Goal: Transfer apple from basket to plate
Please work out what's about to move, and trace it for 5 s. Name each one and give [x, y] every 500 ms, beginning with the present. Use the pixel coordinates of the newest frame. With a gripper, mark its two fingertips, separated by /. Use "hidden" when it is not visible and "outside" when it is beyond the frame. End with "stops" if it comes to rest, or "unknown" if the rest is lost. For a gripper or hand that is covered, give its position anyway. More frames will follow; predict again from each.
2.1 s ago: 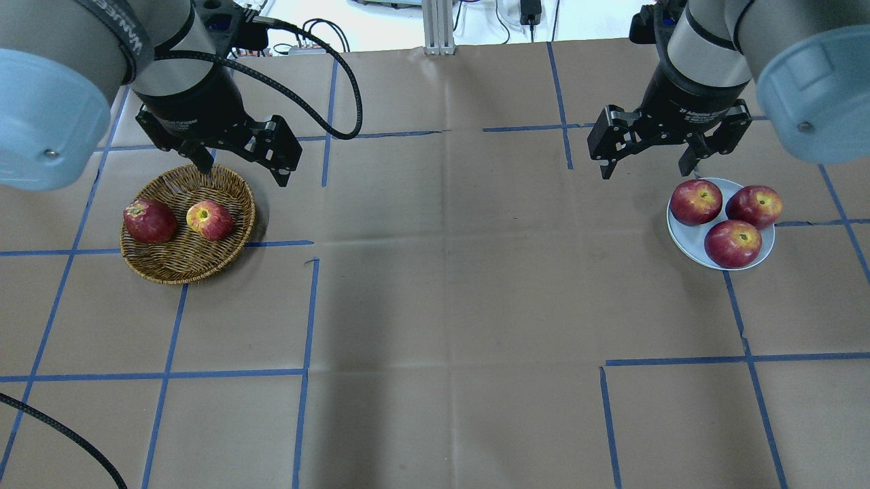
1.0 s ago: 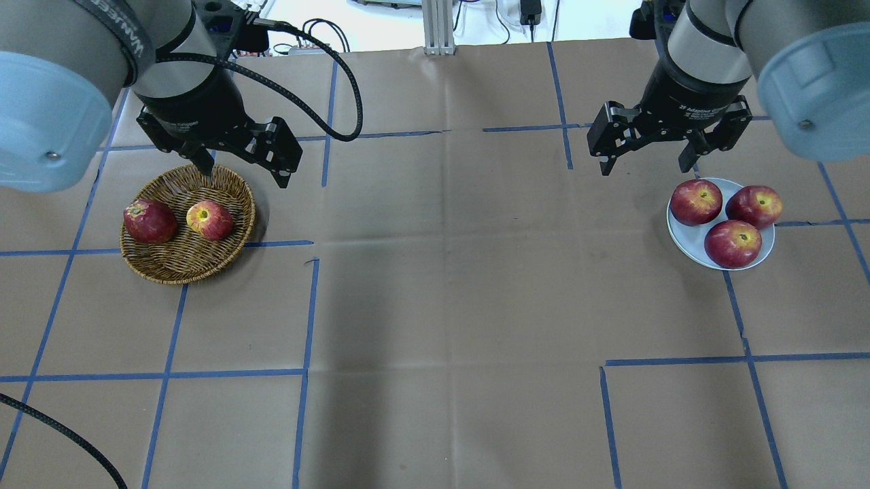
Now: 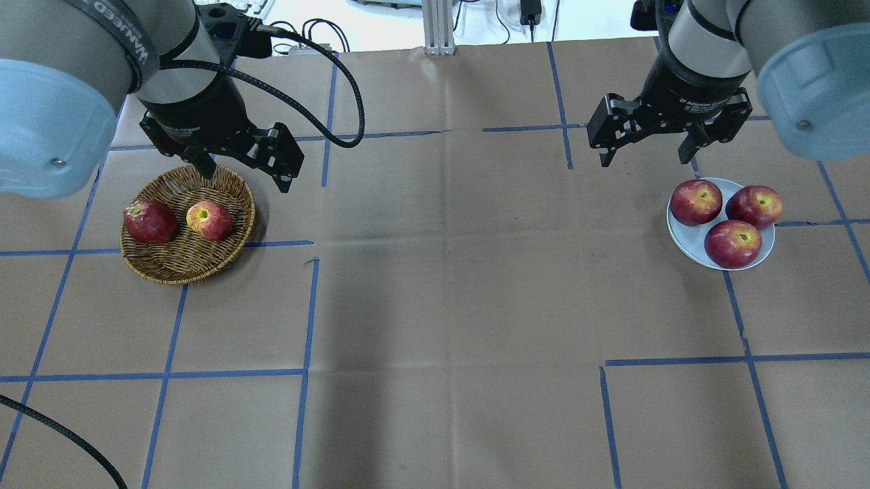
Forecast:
red-yellow apple: [209, 220] [209, 220] [209, 220] [209, 220] [209, 220] [209, 220] [209, 221] [207, 214] [259, 197] [316, 193] [368, 206]
robot's left gripper: [215, 173]/[284, 186] [182, 166]/[249, 180] [145, 154]/[204, 169] [156, 156]/[205, 171] [177, 186]/[218, 201] [193, 203]/[230, 220] [195, 214]/[230, 228] [202, 216]/[224, 225] [224, 188]/[249, 195] [330, 199]/[358, 202] [412, 218]/[440, 219]
robot's right gripper: [606, 158]/[679, 156] [599, 155]/[668, 152] [590, 161]/[659, 160] [590, 167]/[660, 165] [590, 171]/[659, 169] [586, 171]/[653, 170] [587, 151]/[655, 149] stops

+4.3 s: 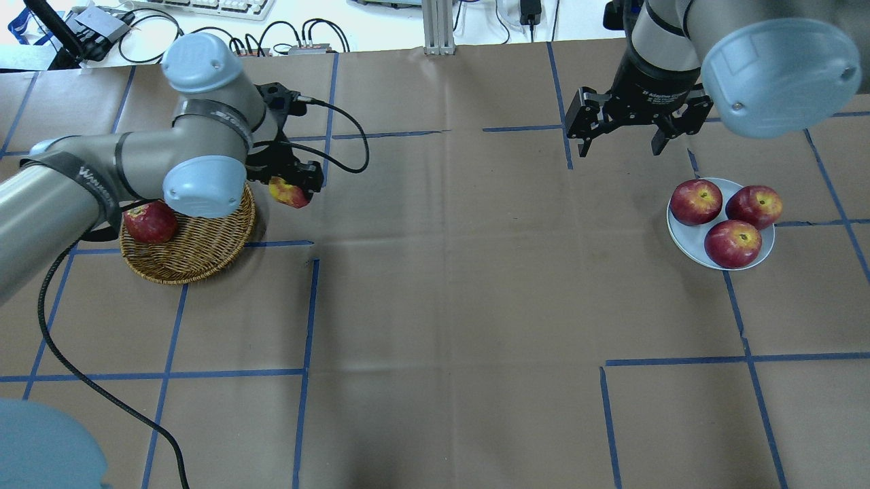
red-yellow apple: [291, 187] [343, 200] [395, 213] [447, 225] [451, 217] stops
robot's left gripper: [275, 187]/[302, 192] [382, 209]/[410, 211] [425, 223]/[453, 225] [433, 227]/[461, 228] [436, 219]/[464, 221] [435, 221]/[462, 223] [423, 211]/[470, 214] [355, 177]/[409, 181] [237, 175]/[301, 182] [183, 179]/[255, 184] [174, 183]/[246, 186]
robot's right gripper: [585, 151]/[652, 149] [585, 151]/[653, 149] [585, 150]/[652, 149] [585, 150]/[652, 149] [587, 152]/[654, 150] [589, 151]/[656, 149] [587, 148]/[655, 147] [587, 146]/[654, 144] [550, 130]/[613, 131] [456, 138]/[512, 139] [435, 169]/[485, 170]

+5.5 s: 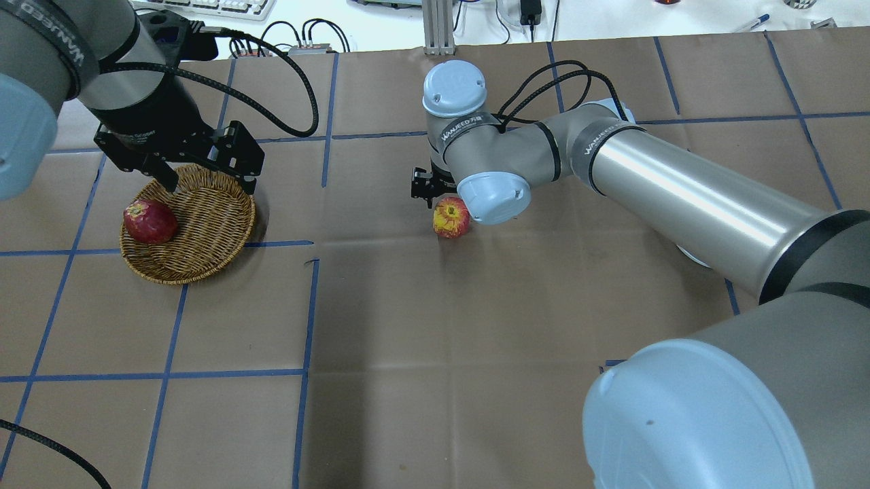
red-yellow apple: [451, 217] [451, 217] [451, 215] [472, 195] [564, 142] [691, 142] [752, 165] [747, 182] [742, 198] stops
robot's right gripper: [435, 201]/[482, 203] [426, 220]/[471, 222] [436, 216]/[467, 217] [445, 192]/[474, 194] [544, 140]/[576, 141] [681, 141]/[715, 137] [730, 169]/[761, 164] [720, 193]/[749, 188] [721, 199]/[750, 194] [728, 202]/[758, 198] [728, 188]/[780, 181]

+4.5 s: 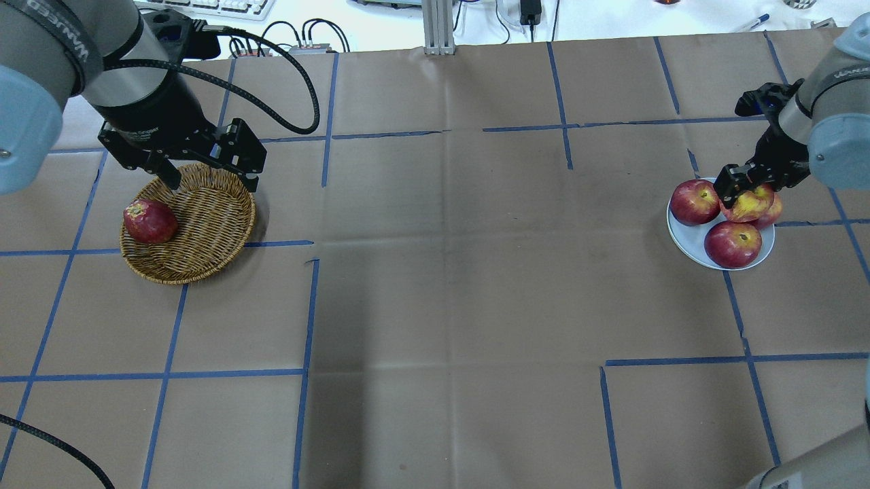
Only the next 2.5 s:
robot's right gripper: [728, 202]/[759, 198] [729, 186]/[781, 179] [716, 145]/[775, 139] [636, 142]/[702, 138] [618, 145]/[688, 140] [617, 144]/[687, 139]

